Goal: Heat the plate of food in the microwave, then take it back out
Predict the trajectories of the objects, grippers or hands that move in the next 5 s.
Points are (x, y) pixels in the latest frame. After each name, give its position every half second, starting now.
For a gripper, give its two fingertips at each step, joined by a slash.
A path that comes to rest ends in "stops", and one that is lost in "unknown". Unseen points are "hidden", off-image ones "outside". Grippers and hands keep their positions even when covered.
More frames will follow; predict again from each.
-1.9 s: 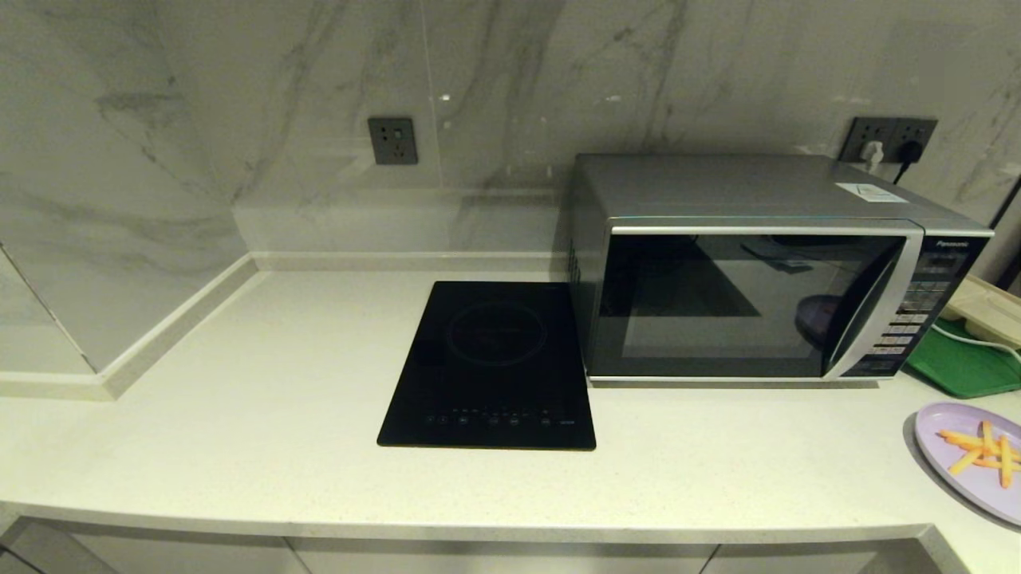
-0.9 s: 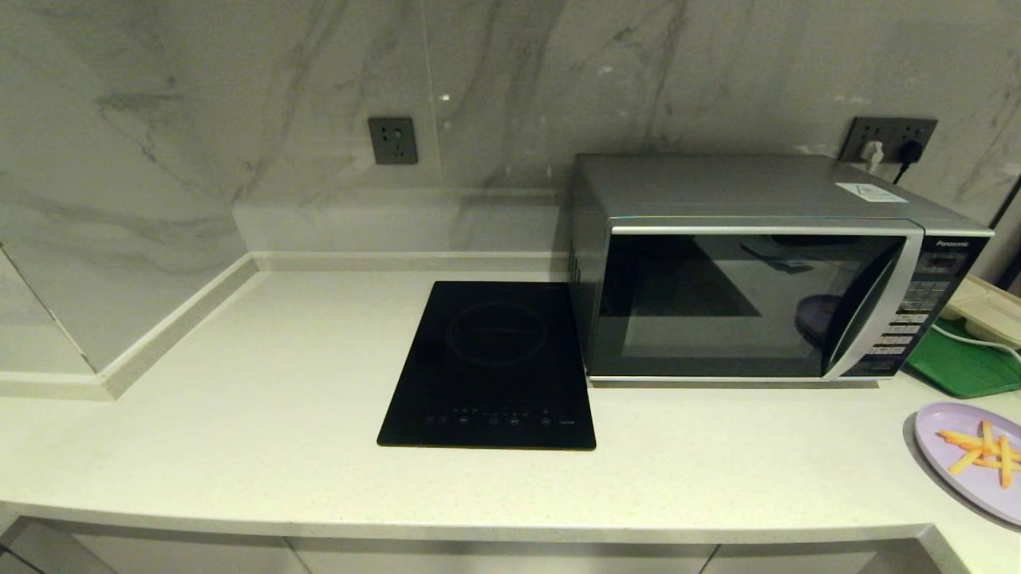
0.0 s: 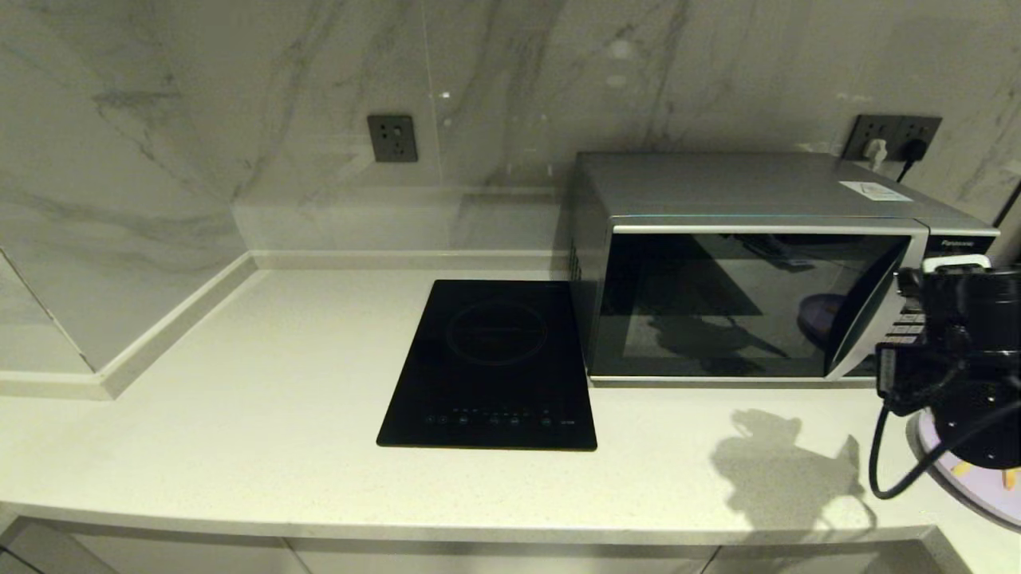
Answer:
microwave door: (743, 301) (743, 301) (743, 301) (743, 301) (743, 301) (745, 301) (751, 303) (771, 316) stops
robot's right gripper: (895, 351)/(982, 355) (843, 321)/(933, 324) (859, 318)/(951, 323) (869, 312)/(960, 320) (874, 315)/(964, 327) (877, 319)/(966, 339) (889, 327)/(981, 351) (921, 335)/outside (871, 334)/(966, 351) (898, 318)/(907, 320) (884, 230)/(886, 231)

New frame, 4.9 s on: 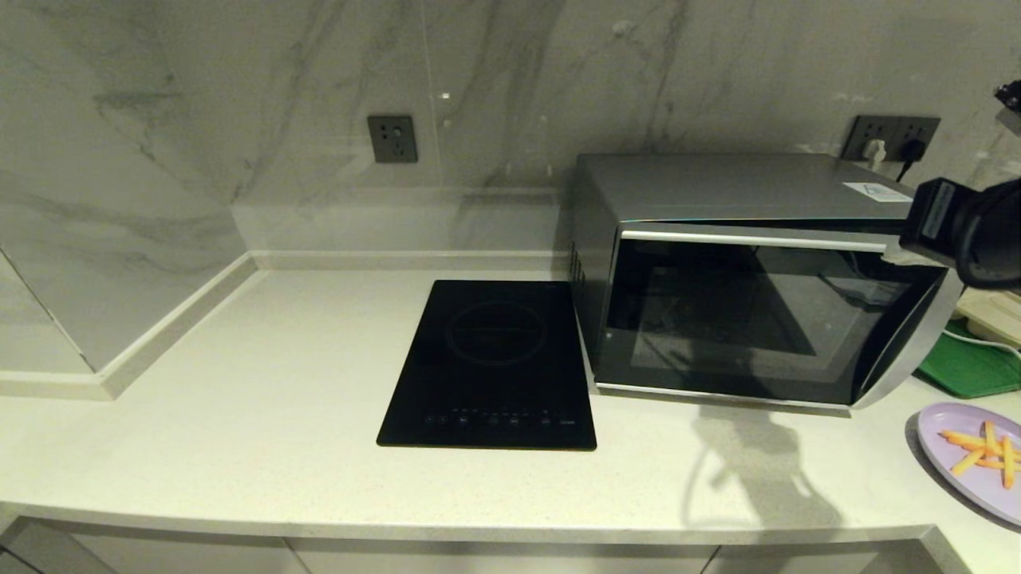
microwave door: (772, 317) (774, 318) (777, 321) (789, 333) (796, 340) (805, 356) (810, 379) (814, 403) (799, 425) (777, 440) (752, 449)
robot's right gripper: (892, 253)/(894, 254) (875, 214)/(877, 216) (881, 235)/(883, 236) (886, 251)/(888, 252) (916, 256)/(918, 257) (938, 268)/(940, 270) (950, 304)/(953, 305) (967, 347)/(970, 348) (972, 402)/(973, 402) (925, 426)/(926, 425) (872, 433)/(873, 432)

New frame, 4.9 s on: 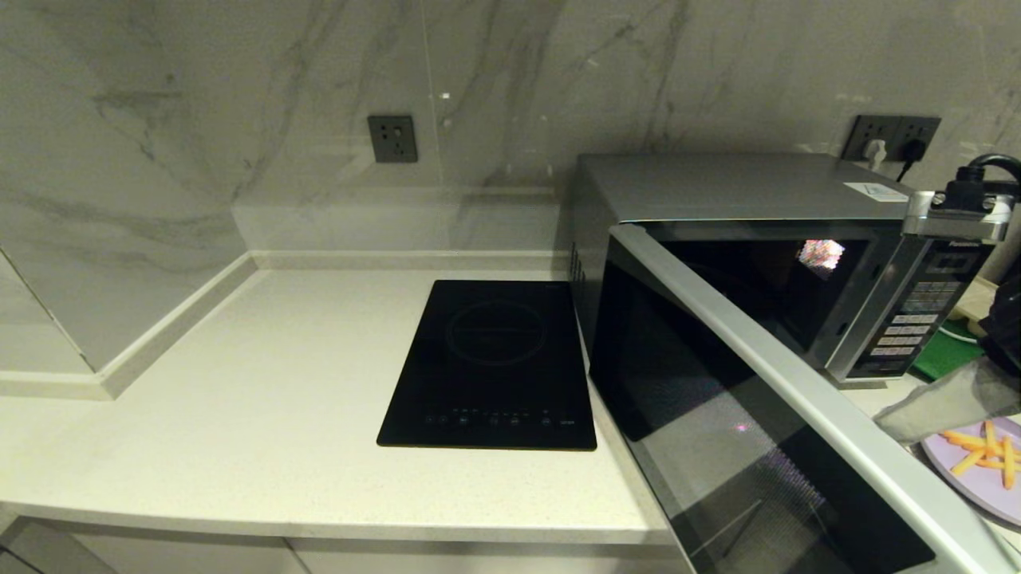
microwave door: (756, 448) (728, 454) (707, 458) stops
robot's right gripper: (879, 433)/(880, 432) (838, 436)/(838, 435) (828, 404)/(829, 403) (955, 328)/(958, 329) outside outside outside outside outside outside outside

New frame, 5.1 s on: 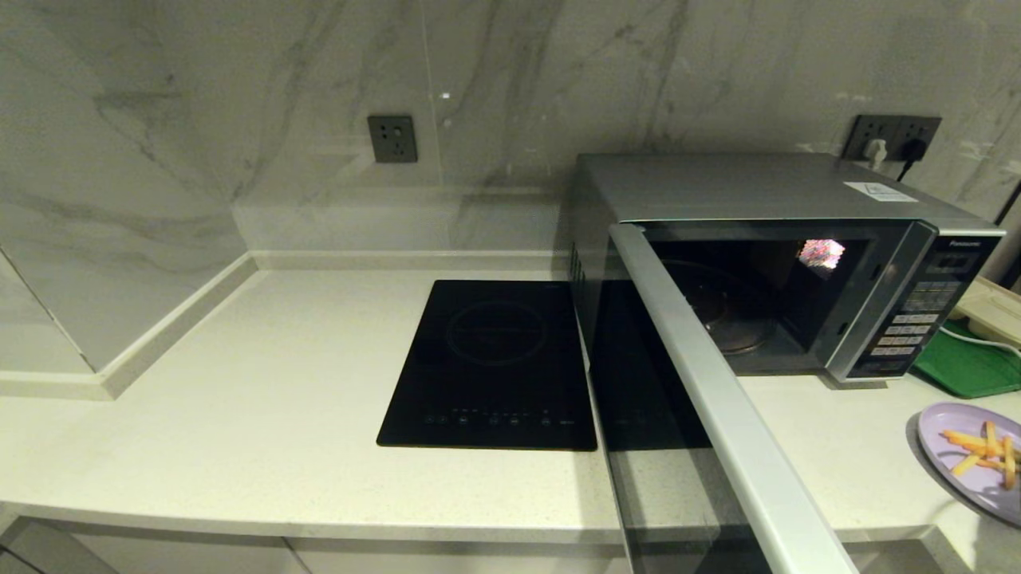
purple plate of fries: (984, 462) (991, 460) (1000, 461) (1009, 464) (994, 465) (970, 459) (946, 451) (929, 442) (883, 435) (818, 404) (767, 363)
robot's right gripper: outside outside outside outside outside outside outside outside (985, 485)/(987, 487) (908, 446)/(910, 448) (849, 399)/(851, 401)

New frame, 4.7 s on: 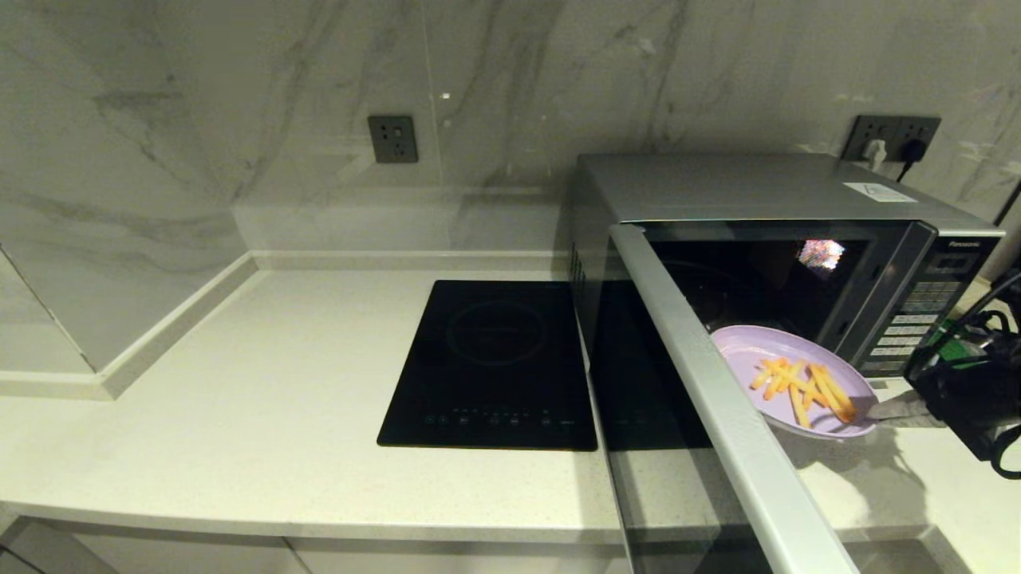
purple plate of fries: (788, 381) (748, 347) (723, 329) (706, 318) (700, 310) stops
robot's right gripper: (877, 419)/(878, 420) (822, 379)/(824, 381) (784, 355)/(785, 356) (764, 348)/(765, 350) (754, 341)/(755, 342) (754, 327)/(755, 329) (756, 329)/(757, 331) (748, 320)/(765, 341) (743, 310)/(774, 348) (742, 316)/(783, 362) (781, 340)/(794, 354)

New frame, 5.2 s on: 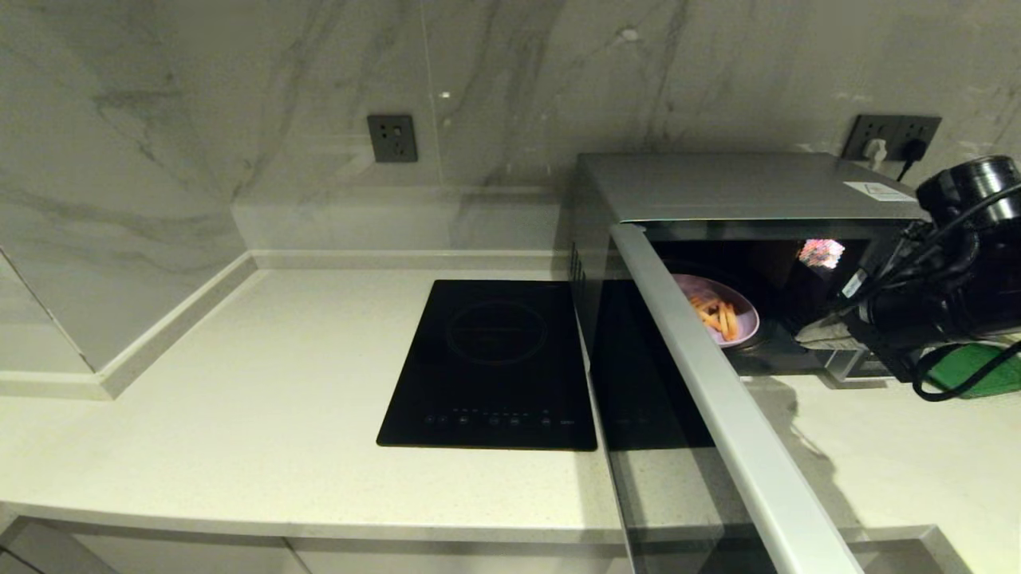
microwave door: (700, 458) (700, 458) (700, 458) (700, 458) (700, 458) (701, 458) (735, 450) (789, 431) (814, 398) (807, 360) (790, 333)
robot's right gripper: (803, 340)/(805, 341) (830, 309)/(832, 310) (775, 290)/(777, 290) (720, 299)/(723, 300) (692, 324)/(695, 324) (664, 375)/(667, 375) (710, 403)/(712, 403) (813, 389)/(815, 389) (940, 403)/(943, 403) (963, 367)/(967, 368) (967, 304)/(969, 305)

